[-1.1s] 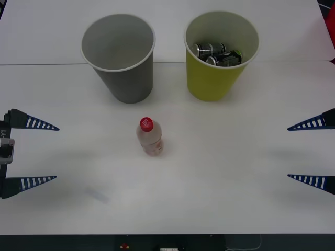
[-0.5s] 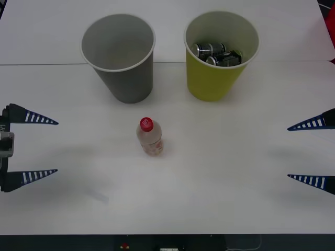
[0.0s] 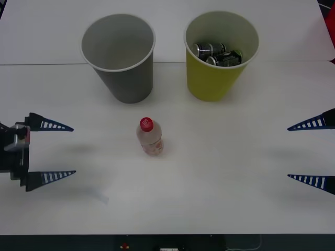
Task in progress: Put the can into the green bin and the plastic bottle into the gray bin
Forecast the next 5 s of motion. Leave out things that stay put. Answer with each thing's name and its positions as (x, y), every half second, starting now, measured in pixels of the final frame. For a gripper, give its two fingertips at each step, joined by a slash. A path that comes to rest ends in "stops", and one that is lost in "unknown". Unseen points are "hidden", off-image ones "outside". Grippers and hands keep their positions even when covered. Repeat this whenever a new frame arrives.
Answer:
plastic bottle with red cap: (150, 138) (150, 138) (150, 138) (150, 138) (150, 138) (149, 135) (142, 132) (126, 131) (104, 113) (81, 92) (70, 55)
robot's left gripper: (74, 170)/(73, 131) (94, 161)/(88, 126) (119, 155)/(109, 125) (141, 149)/(131, 121) (161, 147)/(151, 118) (163, 141)/(156, 124) (158, 136)/(156, 129) (143, 136)/(141, 130) (118, 125)/(115, 118) (98, 103)/(94, 97) (87, 67)/(82, 62)

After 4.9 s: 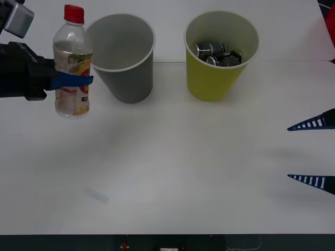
plastic bottle with red cap: (72, 65) (68, 30) (100, 15) (110, 13) (125, 50) (122, 62) (118, 67) (118, 69) stops
robot's left gripper: (91, 77)/(86, 72) (86, 41)/(80, 37) (115, 21)/(109, 17) (122, 15)/(116, 11) (129, 22)/(110, 4) (116, 31)/(97, 6) (81, 69)/(67, 34) (57, 125)/(49, 84) (51, 160)/(54, 115) (64, 173)/(67, 129) (73, 176)/(71, 133)

